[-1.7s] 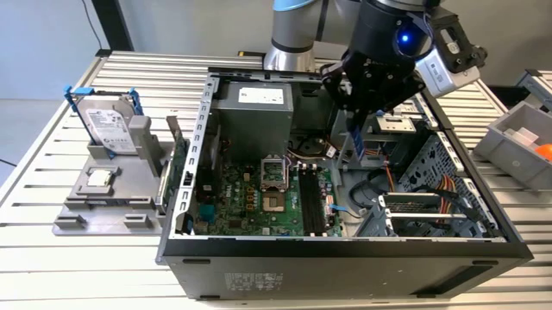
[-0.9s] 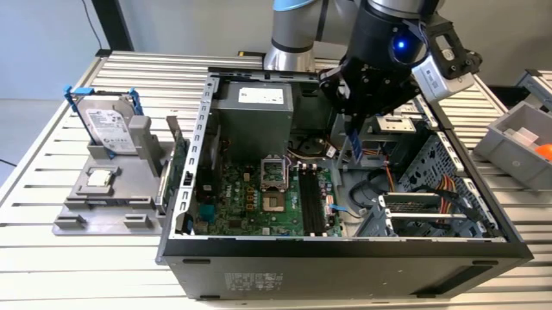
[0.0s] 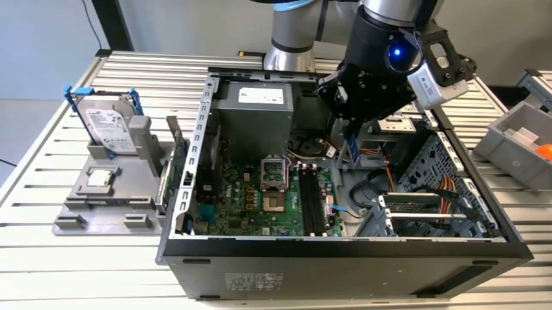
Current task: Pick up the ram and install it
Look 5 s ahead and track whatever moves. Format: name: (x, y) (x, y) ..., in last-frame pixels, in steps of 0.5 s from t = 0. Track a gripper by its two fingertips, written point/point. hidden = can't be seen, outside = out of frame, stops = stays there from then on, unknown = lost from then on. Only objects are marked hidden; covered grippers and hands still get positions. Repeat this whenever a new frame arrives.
blue RAM stick: (352, 143) (350, 146) (349, 148) (347, 150) (346, 152) (345, 154) (344, 156) (343, 158) (342, 159) stops
gripper: (349, 135)/(349, 135) (348, 137)/(348, 137) (347, 139)/(347, 139) (346, 141)/(346, 141) (345, 143)/(345, 143) (343, 145)/(343, 145) (342, 147)/(342, 147) (341, 148)/(341, 148) (341, 150)/(341, 150) stops

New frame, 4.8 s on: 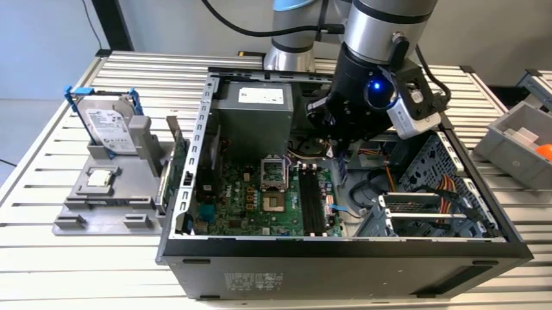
blue RAM stick: (341, 162) (340, 163) (339, 165) (338, 166) (337, 167) (336, 168) (335, 169) (335, 171) (335, 173) (334, 176) (333, 180)
gripper: (338, 153)/(338, 153) (337, 154)/(337, 154) (336, 156)/(336, 156) (335, 158)/(335, 158) (334, 159)/(334, 159) (334, 159)/(334, 159) (334, 160)/(334, 160) (334, 162)/(334, 162) (333, 165)/(333, 165) (333, 168)/(333, 168) (332, 173)/(332, 173)

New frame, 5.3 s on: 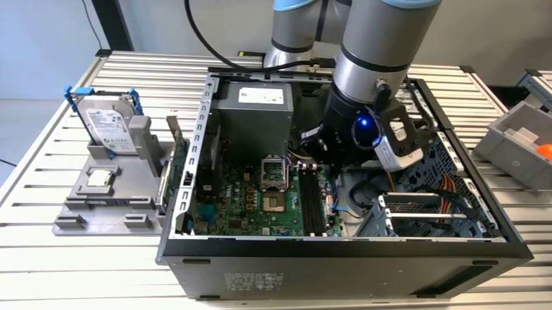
blue RAM stick: (332, 182) (331, 185) (330, 188) (329, 190) (328, 192) (327, 193) (327, 194) (327, 196) stops
gripper: (332, 175)/(332, 175) (331, 179)/(331, 179) (330, 182)/(330, 182) (329, 185)/(329, 185) (328, 189)/(328, 189) (327, 189)/(327, 189) (327, 190)/(327, 190) (327, 192)/(327, 192) stops

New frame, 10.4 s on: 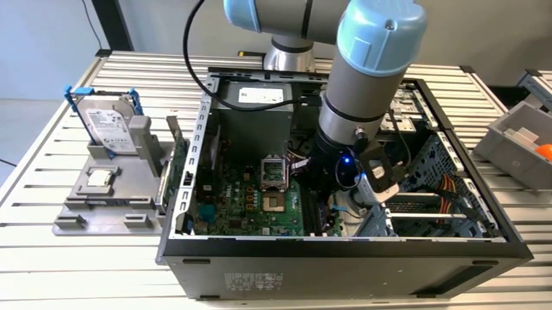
gripper: (346, 194)/(299, 194) (347, 192)/(299, 192) (350, 186)/(301, 186) (351, 184)/(301, 184) (325, 188)/(325, 188) stops

